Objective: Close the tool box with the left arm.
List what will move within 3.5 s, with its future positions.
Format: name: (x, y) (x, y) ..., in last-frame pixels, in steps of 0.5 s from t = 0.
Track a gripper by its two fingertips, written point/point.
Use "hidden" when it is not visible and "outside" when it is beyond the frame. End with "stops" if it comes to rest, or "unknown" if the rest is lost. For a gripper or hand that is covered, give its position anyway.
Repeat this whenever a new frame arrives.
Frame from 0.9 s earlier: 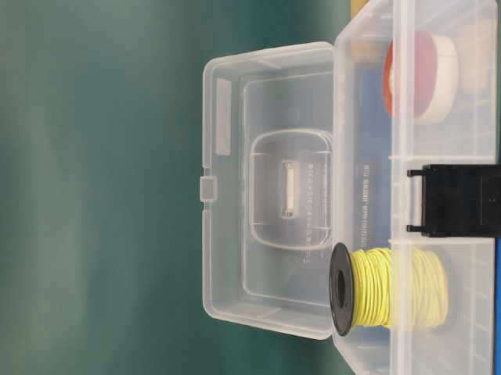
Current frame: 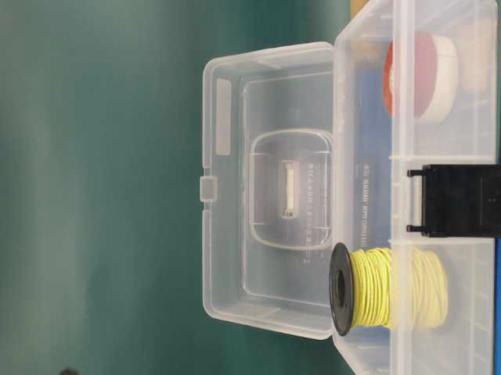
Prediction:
clear plastic toolbox lid: (269, 190) (269, 190) (269, 190) (268, 190) (258, 191) (254, 191) (293, 189) (332, 187)
black robot gripper: outside outside outside (229, 244)/(224, 240) (201, 254)/(196, 249) (176, 268)/(169, 262) outside outside

